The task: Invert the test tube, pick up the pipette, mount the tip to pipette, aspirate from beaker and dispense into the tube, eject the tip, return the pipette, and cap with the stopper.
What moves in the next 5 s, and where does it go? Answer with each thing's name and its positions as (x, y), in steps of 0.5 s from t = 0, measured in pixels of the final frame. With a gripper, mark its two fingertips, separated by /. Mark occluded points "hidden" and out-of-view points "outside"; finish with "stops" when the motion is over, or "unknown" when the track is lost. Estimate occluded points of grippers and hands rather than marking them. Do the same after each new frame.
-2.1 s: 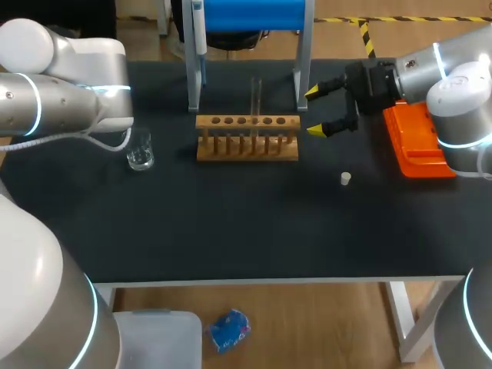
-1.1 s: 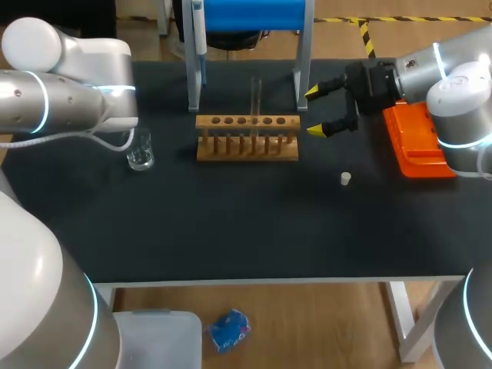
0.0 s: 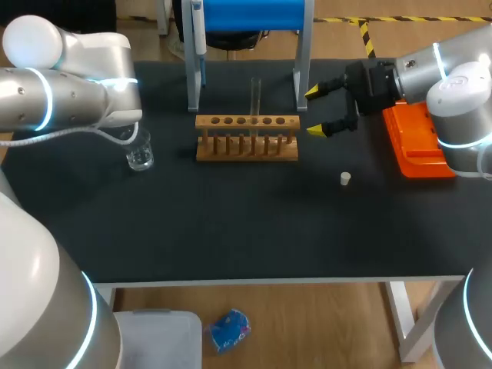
blue pipette tip: hidden hidden hidden hidden hidden hidden hidden hidden (91, 47) (108, 58) (128, 74)
robot's left gripper: (74, 74)/(76, 73) (72, 73)/(75, 73) (71, 68)/(73, 68) (68, 54)/(71, 54) (57, 26)/(60, 26) (65, 27)/(68, 27) (77, 25)/(80, 25) (65, 22)/(67, 23) (94, 33)/(94, 35) (107, 38)/(107, 40) (128, 55)/(128, 57)

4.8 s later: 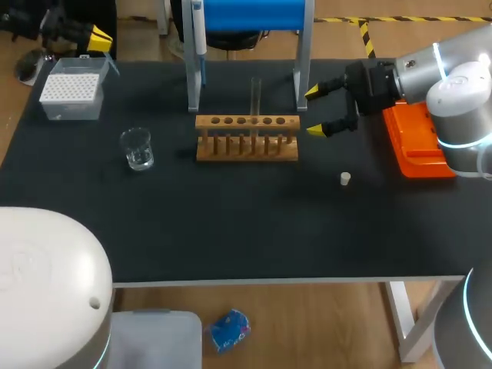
blue pipette tip: (110, 60) (155, 95) (191, 120) (209, 125) (226, 131) (234, 134) (235, 135) (236, 136) (238, 137) stops
robot's left gripper: (111, 42)/(110, 44) (155, 76)/(154, 78) (195, 104)/(194, 106) (195, 104)/(195, 106) (232, 120)/(232, 121) (243, 123)/(243, 125) (243, 124)/(243, 126) (243, 124)/(243, 126) (247, 126)/(247, 128) (251, 127)/(251, 129) (251, 127)/(252, 129)
robot's right gripper: (306, 131)/(303, 101) (306, 131)/(303, 101) (306, 131)/(303, 101) (306, 131)/(303, 101) (300, 131)/(296, 101) (294, 146)/(285, 115) (293, 145)/(284, 114) (273, 147)/(263, 116) (254, 156)/(244, 127) (251, 156)/(243, 127) (238, 160)/(232, 132)

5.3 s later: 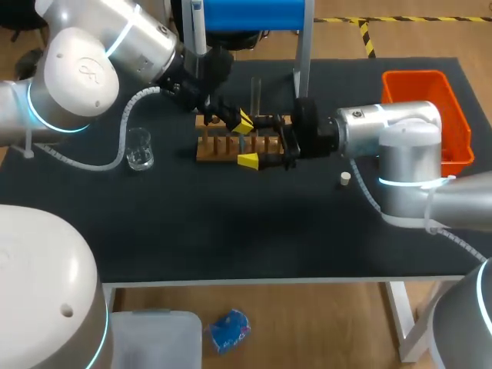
blue pipette tip: (241, 138) (241, 138) (241, 138) (262, 132) (288, 126) (298, 123) (310, 154) stops
robot's left gripper: (251, 127)/(251, 129) (251, 127)/(251, 129) (251, 128)/(251, 130) (250, 118)/(252, 139) (250, 116)/(252, 142) (250, 116)/(252, 142) (250, 116)/(252, 142) (250, 116)/(252, 142) (220, 77)/(233, 100) (203, 74)/(219, 96) (188, 69)/(209, 90)
robot's right gripper: (235, 159)/(229, 130) (232, 149)/(230, 140) (231, 144)/(231, 142) (248, 135)/(248, 133) (287, 126)/(286, 124) (288, 126)/(288, 124) (300, 157)/(299, 155) stops

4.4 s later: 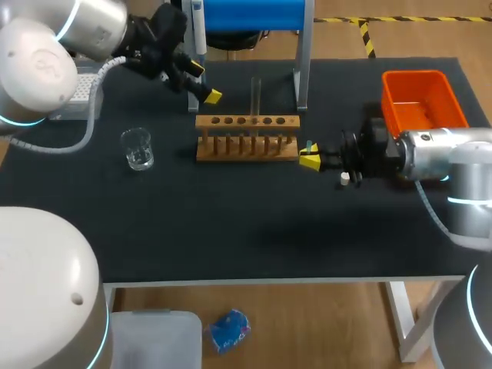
robot's left gripper: (204, 74)/(219, 96) (192, 70)/(211, 91) (182, 52)/(211, 71) (184, 44)/(217, 61) (175, 42)/(209, 55) (180, 33)/(216, 43) (185, 26)/(221, 32) (187, 22)/(224, 25) (188, 19)/(224, 20) (189, 16)/(225, 17) (187, 16)/(222, 15)

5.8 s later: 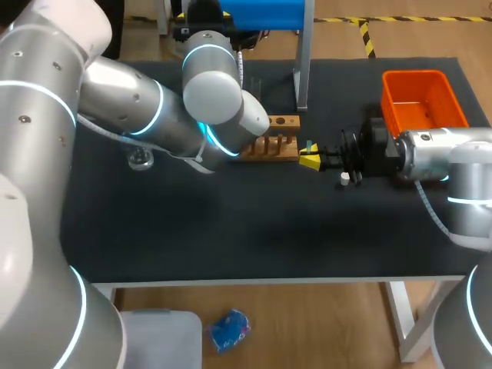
robot's left gripper: (185, 15)/(221, 14) (184, 16)/(219, 15) (183, 15)/(218, 14) (194, 18)/(205, 17) (196, 17)/(205, 17) (193, 4)/(203, 4) outside outside outside outside outside

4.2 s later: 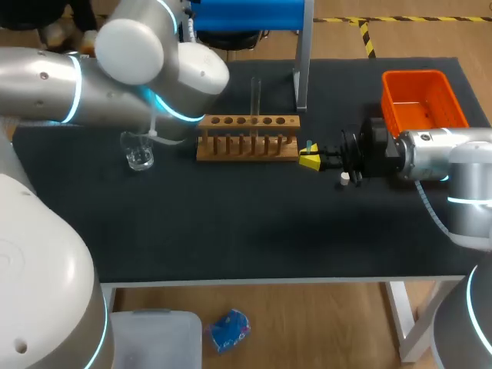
white and blue pipette: hidden hidden (127, 9) (133, 18) (139, 27) (157, 39) (185, 55) (202, 58) (231, 58) (261, 58) (280, 59)
robot's left gripper: outside outside outside outside (143, 14)/(150, 21) (163, 25)/(168, 33) (192, 41)/(195, 49) (203, 40)/(207, 48) (248, 34)/(251, 43) (270, 32)/(273, 41) (288, 42)/(290, 50)

